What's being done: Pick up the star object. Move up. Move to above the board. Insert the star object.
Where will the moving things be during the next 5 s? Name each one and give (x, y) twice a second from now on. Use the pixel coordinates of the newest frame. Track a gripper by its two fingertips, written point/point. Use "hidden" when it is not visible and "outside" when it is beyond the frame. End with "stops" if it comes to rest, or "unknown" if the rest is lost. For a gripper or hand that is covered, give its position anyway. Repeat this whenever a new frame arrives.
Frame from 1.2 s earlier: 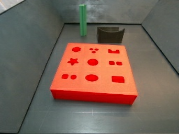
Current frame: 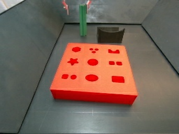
green star peg: (83, 20) (79, 20) (79, 20) (79, 16) (78, 11) (75, 3) (75, 2) (75, 1) (78, 0) (82, 1) (74, 7)
gripper: (86, 13)/(70, 15) (83, 14)/(75, 15) (82, 13)/(75, 14) (83, 13)/(75, 14) (82, 2)/(74, 3) outside outside outside outside outside outside

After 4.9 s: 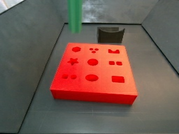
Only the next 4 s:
green star peg: (74, 5) (72, 17) (71, 24) (73, 31) (72, 37) (71, 40) (72, 42) (73, 45) (73, 48)
gripper: outside (79, 5)/(65, 3) (76, 14)/(66, 10) (76, 23)/(69, 18) (76, 32)/(70, 27) (75, 33)/(69, 28) (74, 34)/(68, 29) (76, 37)/(70, 31) (77, 41)/(72, 35)

